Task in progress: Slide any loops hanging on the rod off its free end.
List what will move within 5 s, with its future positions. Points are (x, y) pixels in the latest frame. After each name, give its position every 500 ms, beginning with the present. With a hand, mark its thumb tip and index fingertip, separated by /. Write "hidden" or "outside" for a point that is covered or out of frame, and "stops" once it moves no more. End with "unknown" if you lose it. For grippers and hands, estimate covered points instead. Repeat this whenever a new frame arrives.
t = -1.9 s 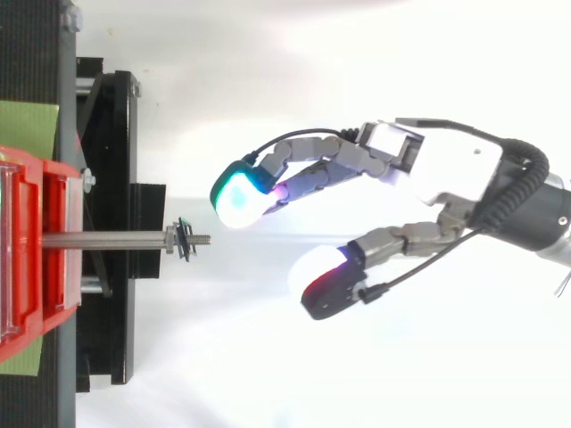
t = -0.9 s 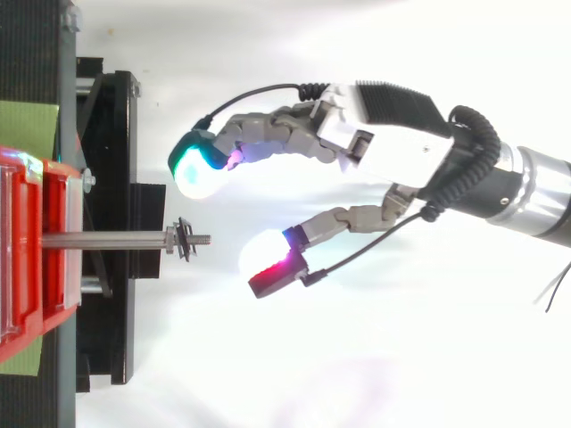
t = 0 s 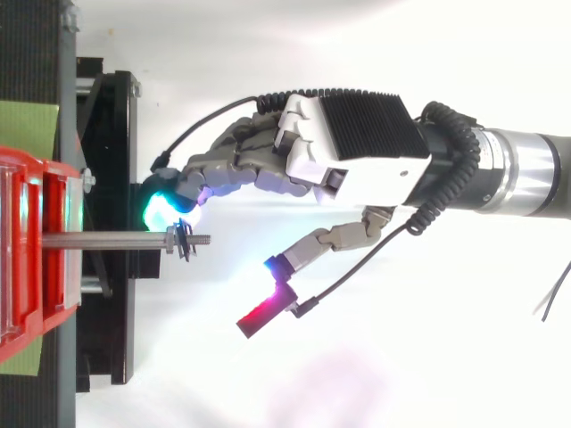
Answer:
black rectangular loop: (186, 240) (186, 240) (186, 240) (186, 240) (186, 240) (186, 240) (186, 240) (186, 240) (191, 239) (199, 237) (198, 234)
black rectangular loop: (188, 239) (188, 239) (188, 239) (188, 239) (188, 239) (188, 239) (188, 239) (189, 239) (195, 237) (203, 235) (203, 232)
robot hand with glowing fingertips: (234, 305)/(167, 226) (224, 243)/(161, 166) (226, 239)/(159, 164) (224, 265)/(153, 194) (220, 282)/(147, 214) (214, 295)/(137, 229) (215, 299)/(140, 239) (217, 301)/(149, 246) (213, 294)/(166, 248) (209, 282)/(182, 248) (210, 273)/(184, 241)

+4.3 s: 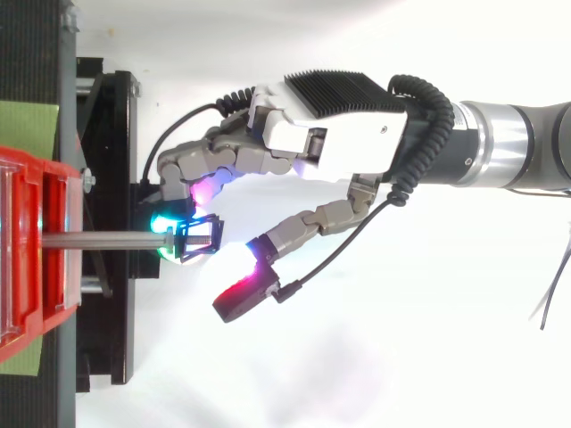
robot hand with glowing fingertips: (208, 285)/(181, 251) (210, 276)/(183, 244) (211, 267)/(186, 237) (213, 263)/(188, 235) (214, 259)/(190, 234) (214, 266)/(196, 243) (219, 276)/(200, 250) (223, 272)/(199, 240) (220, 272)/(196, 240) (211, 271)/(190, 243) (207, 269)/(191, 249)

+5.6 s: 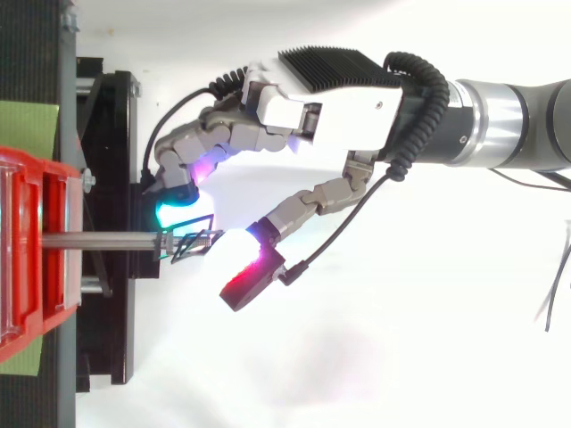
black rectangular loop: (182, 238) (182, 237) (184, 241) (186, 249) (189, 258) (226, 261) (262, 241) (280, 222) (282, 214) (287, 210) (251, 200)
black rectangular loop: (194, 245) (193, 245) (194, 247) (202, 256) (209, 265) (246, 272) (283, 259) (301, 240) (300, 235) (312, 238) (303, 236)
black rectangular loop: (199, 243) (196, 243) (198, 244) (206, 252) (214, 259) (251, 260) (288, 246) (309, 226) (311, 224) (317, 230) (312, 226)
robot hand with glowing fingertips: (215, 273)/(186, 239) (203, 261)/(187, 235) (203, 266)/(189, 243) (213, 278)/(201, 255) (224, 291)/(212, 267) (259, 288)/(249, 265) (296, 279)/(286, 254) (315, 262)/(304, 237) (315, 260)/(303, 235) (324, 278)/(300, 235) (319, 275)/(297, 237)

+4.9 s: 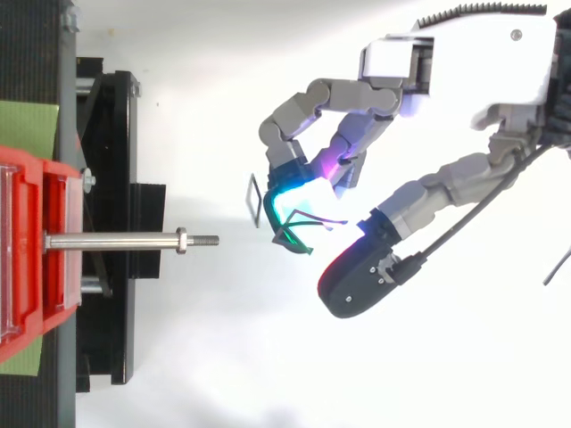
black rectangular loop: (255, 201) (234, 195) stops
black rectangular loop: (303, 236) (300, 233) (283, 226) (278, 222) (272, 215) (271, 214) (277, 222) (282, 220) (283, 220) (289, 227) (287, 226)
black rectangular loop: (312, 226) (309, 225) (290, 213) (285, 209) (280, 207) (277, 206) (284, 211) (286, 208) (286, 206) (292, 212) (289, 210)
robot hand with glowing fingertips: (319, 276)/(298, 237) (315, 274)/(294, 235) (294, 254)/(287, 233) (291, 250)/(284, 233) (286, 235)/(282, 231) (280, 228)/(280, 229) (291, 251)/(282, 231) (287, 236)/(281, 233) (281, 232)/(280, 233) (294, 259)/(280, 236) (288, 244)/(279, 237)

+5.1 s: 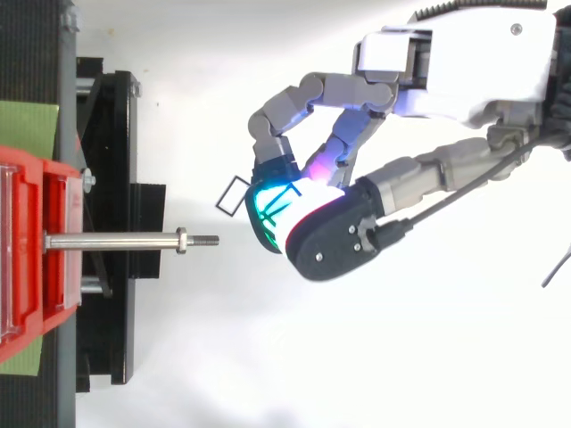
black rectangular loop: (285, 226) (288, 230) (291, 234) (293, 236) (291, 248) (294, 243) (292, 243) (288, 250) (288, 262) (281, 287) (272, 316)
black rectangular loop: (288, 210) (291, 211) (294, 212) (294, 212) (294, 217) (298, 220) (293, 217) stops
robot hand with glowing fingertips: (285, 238)/(279, 237) (292, 249)/(281, 236) (299, 260)/(282, 235) (299, 260)/(282, 235) (280, 232)/(281, 235) (299, 265)/(282, 237) (292, 251)/(282, 237) (285, 242)/(281, 237) (284, 240)/(281, 237) (284, 233)/(281, 237) (280, 224)/(281, 235)

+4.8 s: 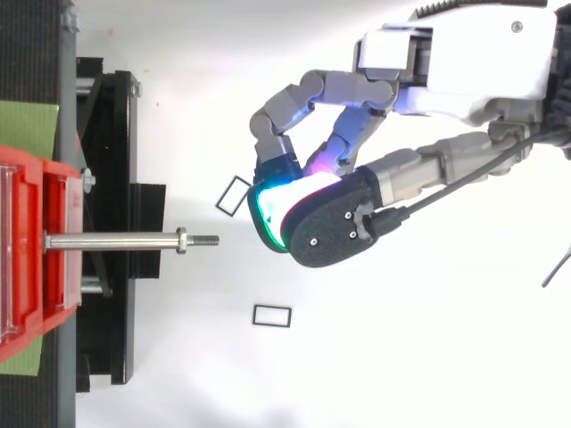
black rectangular loop: (293, 217) (291, 214) (295, 202) (297, 200) (296, 201) (299, 203) (319, 226) (332, 248) (330, 252) (328, 252) (332, 264)
robot hand with glowing fingertips: (281, 226)/(281, 236) (277, 221)/(281, 232) (281, 211)/(285, 217) (285, 210)/(285, 214) (279, 207)/(284, 214) (278, 210)/(286, 214) (281, 218)/(290, 229) (286, 223)/(294, 246) (293, 223)/(295, 253) (295, 249)/(294, 257) (288, 245)/(294, 259)

